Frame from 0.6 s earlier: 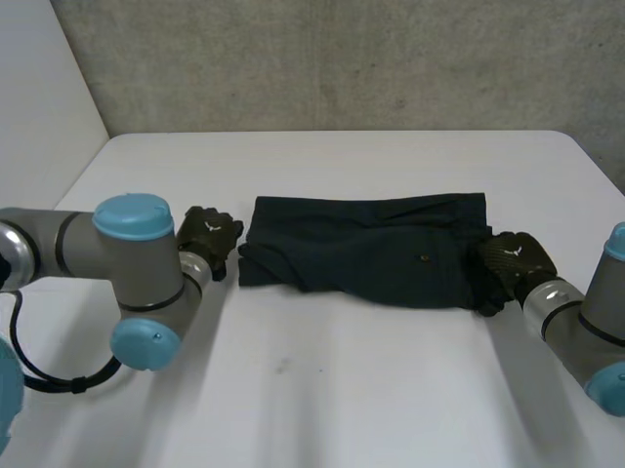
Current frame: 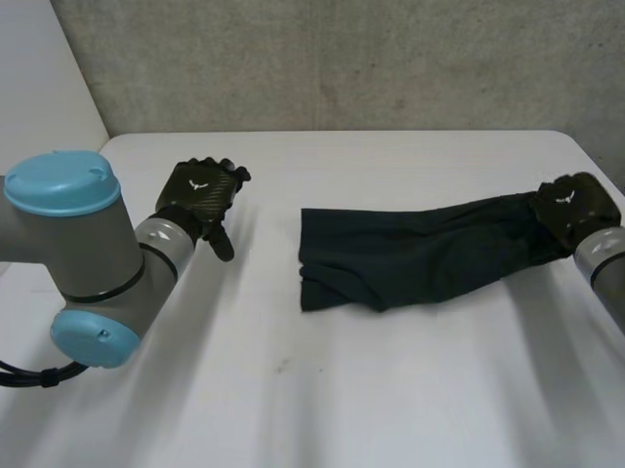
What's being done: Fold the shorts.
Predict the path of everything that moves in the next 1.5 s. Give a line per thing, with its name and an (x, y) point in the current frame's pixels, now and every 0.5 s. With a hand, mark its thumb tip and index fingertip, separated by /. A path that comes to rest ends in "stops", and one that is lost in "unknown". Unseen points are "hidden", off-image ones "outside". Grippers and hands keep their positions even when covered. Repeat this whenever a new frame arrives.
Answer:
dark shorts: (425, 254) (347, 249) (353, 263) (357, 274)
left robot hand: (228, 256)/(247, 176) (231, 239)/(250, 157) (274, 278)/(286, 207) (309, 310)/(314, 247)
right robot hand: (540, 239)/(534, 203) (304, 317)/(272, 283) (348, 305)/(329, 257) (384, 296)/(375, 237)

